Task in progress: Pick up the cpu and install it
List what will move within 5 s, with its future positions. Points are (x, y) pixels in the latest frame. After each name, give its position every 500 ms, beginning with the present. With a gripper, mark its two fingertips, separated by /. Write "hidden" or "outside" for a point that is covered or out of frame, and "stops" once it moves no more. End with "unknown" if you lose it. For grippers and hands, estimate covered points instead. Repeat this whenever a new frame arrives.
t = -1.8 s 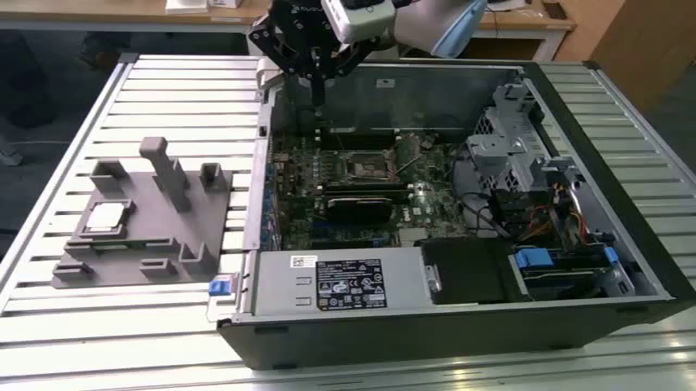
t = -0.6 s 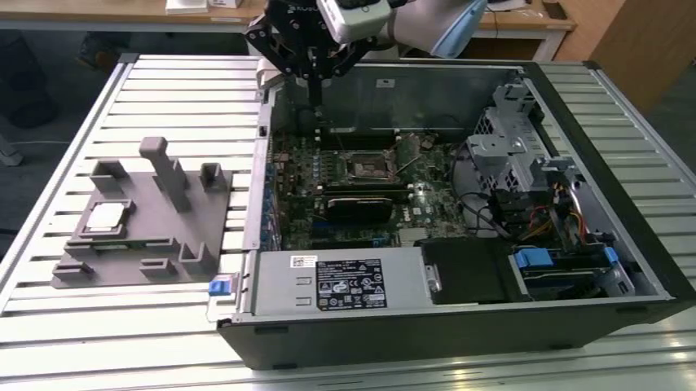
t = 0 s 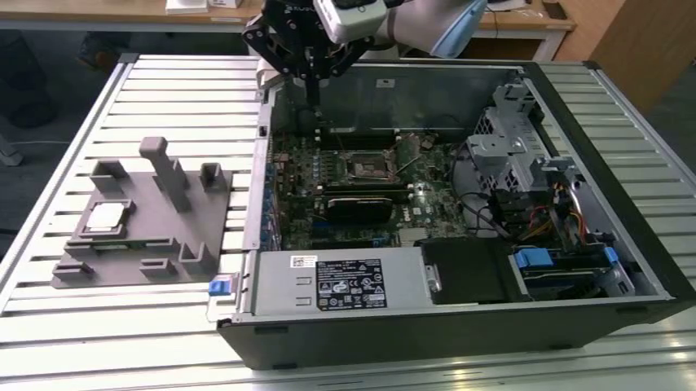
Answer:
gripper: (315, 111)/(315, 111) (314, 111)/(313, 111) (313, 112)/(312, 112) (312, 112)/(311, 112) (310, 112)/(310, 112) (309, 113)/(308, 113) (307, 113)/(307, 113) (305, 113)/(304, 113) (301, 114)/(301, 114) (297, 114)/(297, 114) (295, 115)/(294, 115)

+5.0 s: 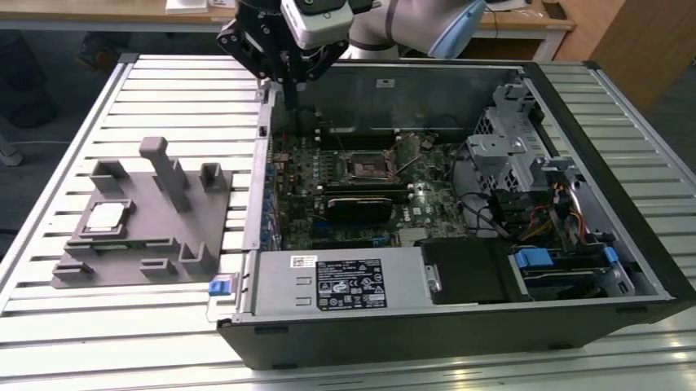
gripper: (295, 115)/(294, 115) (292, 115)/(292, 115) (289, 115)/(289, 115) (287, 115)/(286, 115) (285, 115)/(284, 115) (283, 115)/(283, 115) (280, 115)/(280, 115) (278, 116)/(277, 116) (275, 116)/(274, 116) stops

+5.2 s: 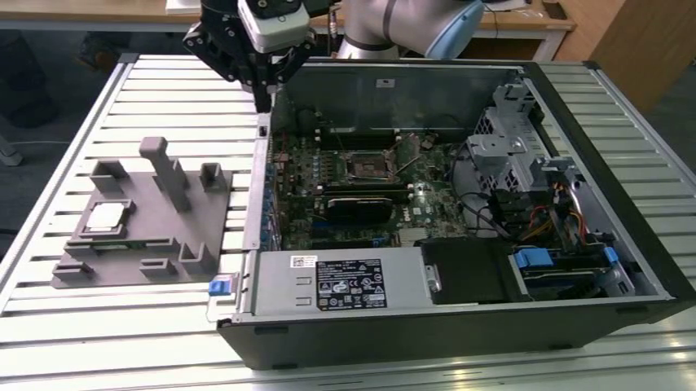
gripper: (269, 117)/(268, 117) (262, 117)/(262, 117) (252, 118)/(251, 118) (240, 119)/(240, 119) (232, 119)/(231, 119) (224, 120)/(224, 120) (220, 121)/(220, 121) (214, 121)/(214, 121) (210, 122)/(209, 122) (205, 122)/(204, 122) (198, 123)/(197, 123)

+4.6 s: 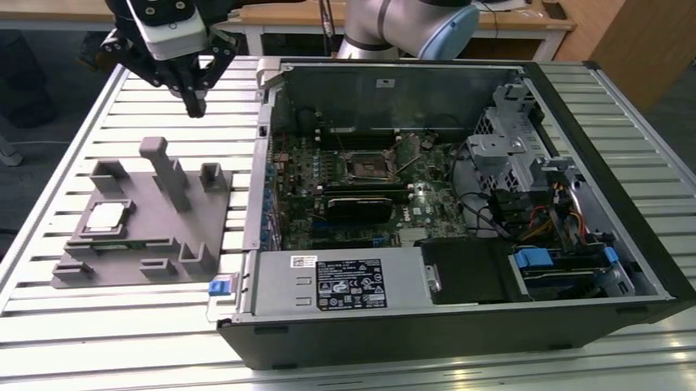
gripper: (203, 122)/(203, 122) (196, 123)/(195, 123) (185, 124)/(184, 124) (171, 125)/(170, 125) (151, 126)/(150, 126) (131, 127)/(131, 127) (112, 128)/(111, 128) (94, 130)/(93, 130) (80, 131)/(79, 131) (71, 132)/(70, 132) (65, 133)/(64, 133)

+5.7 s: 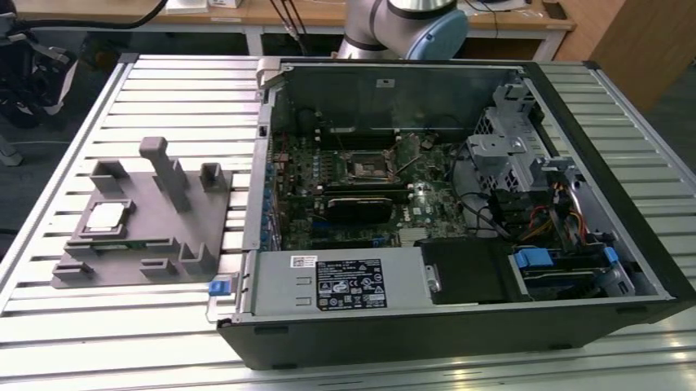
gripper: (68, 138)/(68, 138) (70, 139)/(70, 139) (71, 140)/(70, 140) (80, 142)/(63, 142) (89, 144)/(58, 144) (91, 147)/(60, 146) (91, 148)/(61, 148) (92, 150)/(62, 149) (94, 152)/(63, 151) (96, 156)/(66, 156) (98, 162)/(68, 161)

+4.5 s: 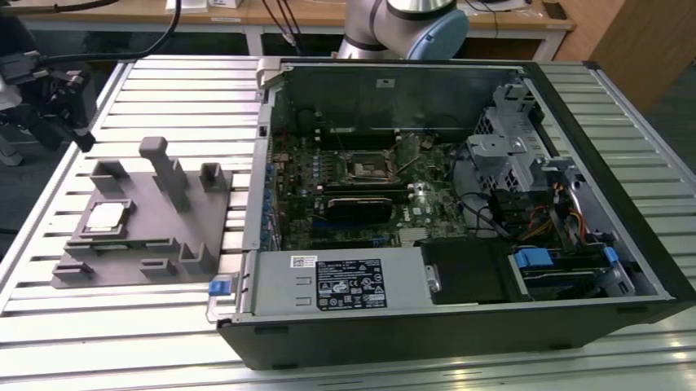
gripper: (96, 156)/(66, 156) (98, 162)/(68, 161) (100, 166)/(70, 166) (102, 169)/(73, 168) (104, 172)/(75, 171) (105, 174)/(76, 174) (107, 177)/(77, 177) (114, 179)/(71, 179) (115, 183)/(72, 183) (110, 188)/(68, 188) (112, 192)/(70, 192)

